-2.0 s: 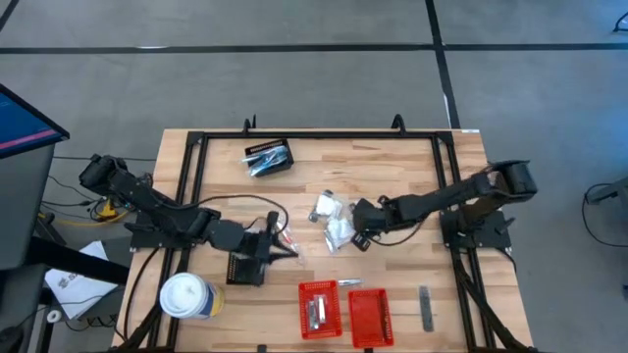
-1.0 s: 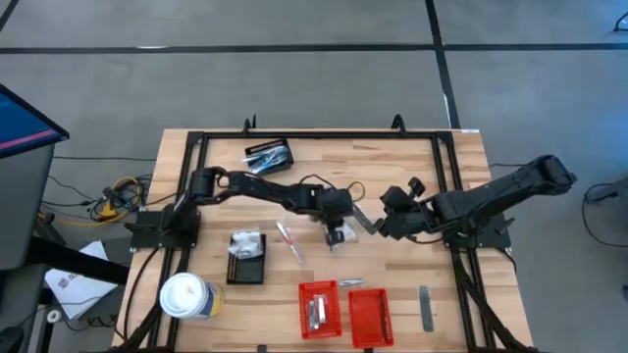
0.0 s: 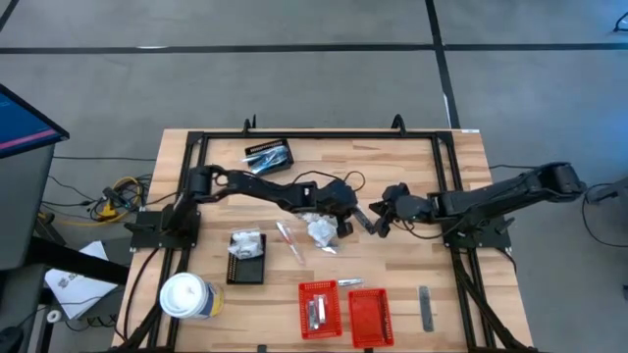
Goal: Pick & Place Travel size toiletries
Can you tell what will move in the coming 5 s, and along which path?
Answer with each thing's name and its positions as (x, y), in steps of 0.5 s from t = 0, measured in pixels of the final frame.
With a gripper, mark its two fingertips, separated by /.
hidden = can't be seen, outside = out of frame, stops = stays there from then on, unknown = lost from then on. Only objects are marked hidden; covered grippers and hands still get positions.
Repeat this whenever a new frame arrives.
robot's left gripper: (357, 213)/(357, 213) (360, 215)/(360, 215) (356, 217)/(356, 217) (365, 213)/(365, 214) (361, 217)/(361, 217) (365, 215)/(365, 216) (364, 220)/(364, 220) (361, 223)/(361, 223) (367, 221)/(367, 221) (363, 220)/(363, 220) (360, 221)/(360, 221)

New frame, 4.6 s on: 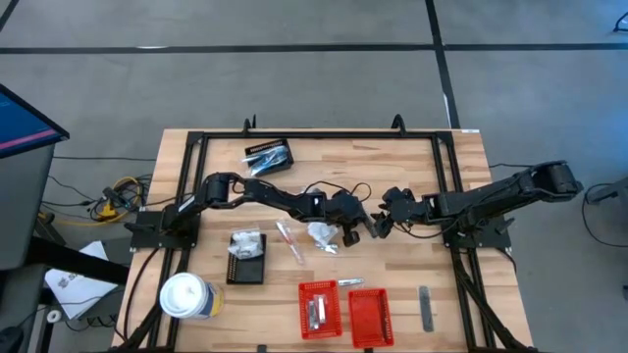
robot's right gripper: (371, 214)/(378, 206) (372, 218)/(379, 210) (373, 224)/(382, 214) (366, 220)/(374, 209) (366, 220)/(374, 209) (366, 220)/(373, 209) (369, 221)/(377, 210) (373, 223)/(381, 213) (371, 223)/(381, 215) (362, 226)/(371, 218) (361, 226)/(370, 219)

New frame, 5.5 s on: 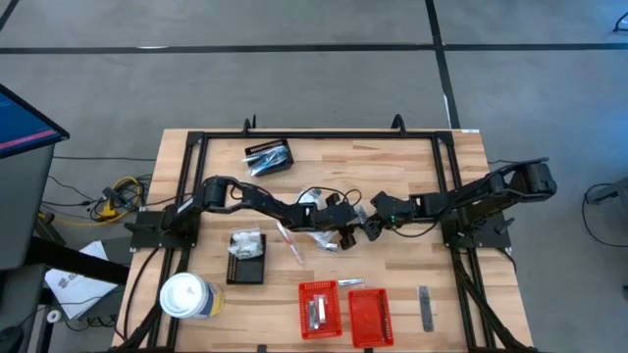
dark gray wrapped comb: (365, 220) (364, 221) (364, 221) (364, 221) (365, 225) (368, 249) (372, 273) (375, 293) hidden hidden hidden
robot's left gripper: (351, 220)/(354, 228) (350, 220)/(353, 227) (350, 220)/(353, 228) (350, 220)/(353, 228) (350, 220)/(353, 228) (350, 220)/(352, 228) (325, 195)/(329, 203) (292, 174)/(297, 182) (291, 182)/(296, 191) stops
robot's right gripper: (360, 227)/(369, 220) (360, 225)/(368, 218) (365, 221)/(375, 215) (355, 229)/(362, 222) (356, 235)/(362, 228) (362, 231)/(363, 230) (361, 239)/(361, 239) (380, 305)/(380, 305) (374, 318)/(374, 318) (379, 319)/(379, 318) (370, 320)/(372, 318)

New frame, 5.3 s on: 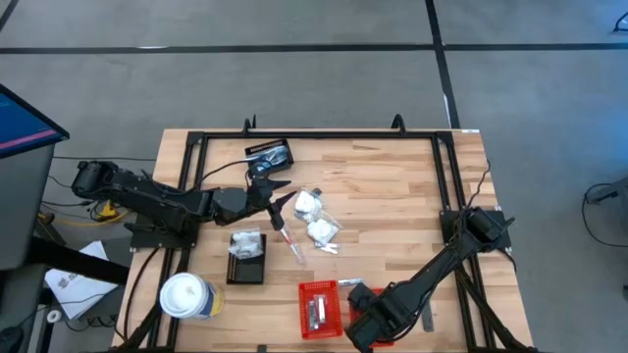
dark gray wrapped comb: (426, 308) hidden hidden hidden (391, 267) (392, 258) (394, 242) (393, 245) (392, 246) hidden hidden
robot's left gripper: (292, 182)/(297, 191) (292, 183)/(297, 192) (293, 185)/(297, 195) (293, 185)/(297, 195) (293, 185)/(297, 195) (293, 185)/(297, 195) (295, 189)/(299, 198) (296, 191)/(300, 200) (297, 193)/(301, 203) (305, 197)/(308, 207) (354, 216)/(355, 226)
robot's right gripper: (370, 320)/(373, 316) (423, 317)/(426, 315) (429, 321)/(429, 321) (429, 314)/(429, 314) (417, 277)/(417, 277) (383, 233)/(383, 233) (378, 207)/(378, 207) (398, 254)/(398, 254) (391, 244)/(391, 244) (364, 211)/(364, 211) (357, 209)/(357, 209)

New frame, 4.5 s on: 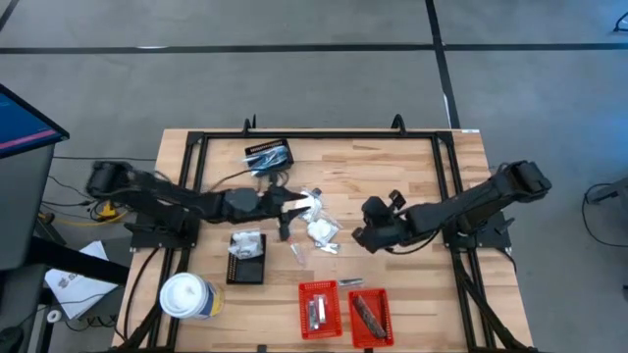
robot's left gripper: (308, 198)/(310, 207) (355, 216)/(357, 226) (377, 214)/(379, 221) (375, 217)/(377, 224) (365, 223)/(366, 230) (359, 225)/(360, 232) (354, 228)/(356, 235) (353, 229)/(355, 236) (354, 229)/(355, 236) (353, 229)/(355, 236) (325, 205)/(328, 212)
robot's right gripper: (363, 209)/(363, 209) (360, 206)/(360, 206) (389, 177)/(389, 177) (383, 175)/(383, 175) (383, 167)/(385, 164) (379, 191)/(381, 188) (375, 213)/(380, 209) (363, 228)/(369, 222) (361, 233)/(365, 227) (366, 233)/(366, 232) (369, 230)/(369, 230)

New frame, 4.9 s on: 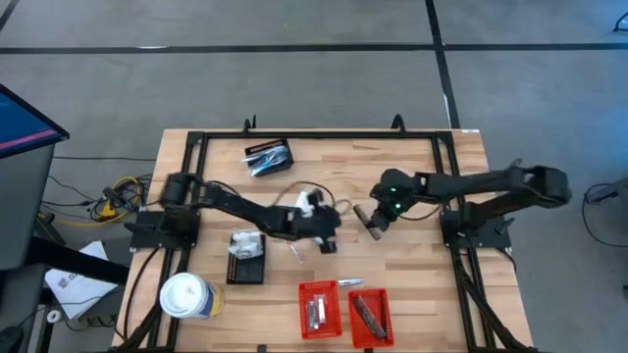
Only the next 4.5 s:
dark gray wrapped comb: (367, 223) (382, 259) (369, 311) (368, 315) stops
robot's left gripper: (339, 213)/(340, 221) (299, 182)/(303, 189) (292, 185)/(296, 193) (293, 188)/(297, 195) (292, 192)/(295, 201) (284, 208)/(286, 217) (289, 212)/(290, 222) (303, 208)/(304, 217) (304, 211)/(305, 220) (305, 221)/(305, 230)
robot's right gripper: (366, 227)/(366, 227) (382, 263)/(382, 263) (374, 313)/(374, 312) (374, 315)/(376, 313) (361, 302)/(365, 293) (333, 211)/(336, 203) (324, 205)/(325, 195) (335, 187)/(337, 178) (315, 170)/(317, 165) (313, 173)/(315, 169)

